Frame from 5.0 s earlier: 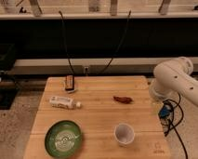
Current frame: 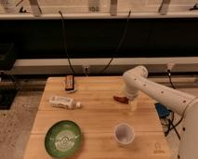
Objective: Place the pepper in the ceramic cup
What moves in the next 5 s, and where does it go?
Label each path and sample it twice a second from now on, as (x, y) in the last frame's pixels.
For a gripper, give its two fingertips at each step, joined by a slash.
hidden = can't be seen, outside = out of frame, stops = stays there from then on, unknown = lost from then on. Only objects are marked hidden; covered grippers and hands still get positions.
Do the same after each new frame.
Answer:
dark red pepper: (123, 100) (124, 100) (124, 100) (125, 100) (125, 101) (126, 101) (126, 101) (127, 102) (128, 102) stops
robot gripper: (122, 95)/(133, 109) (123, 95)/(133, 108) (124, 95)/(133, 108) (124, 96)/(134, 107) (125, 96)/(134, 107) (126, 97)/(134, 106) (127, 97)/(134, 106) (128, 97)/(134, 105) (129, 98)/(135, 105) (130, 98)/(135, 104) (131, 99)/(135, 104)

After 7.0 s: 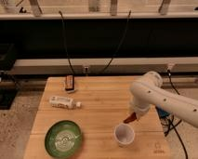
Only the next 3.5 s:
dark red pepper: (131, 118) (129, 122) (130, 118) (128, 125) (127, 133) (126, 140) (124, 142) (124, 141)
white cup: (124, 135) (123, 140) stops
robot gripper: (132, 114)/(137, 120) (130, 118)/(135, 124) (130, 113)/(136, 119) (128, 120)/(134, 126) (126, 128)/(132, 133) (124, 135)/(130, 140) (121, 136)/(131, 145) (120, 134)/(132, 147)

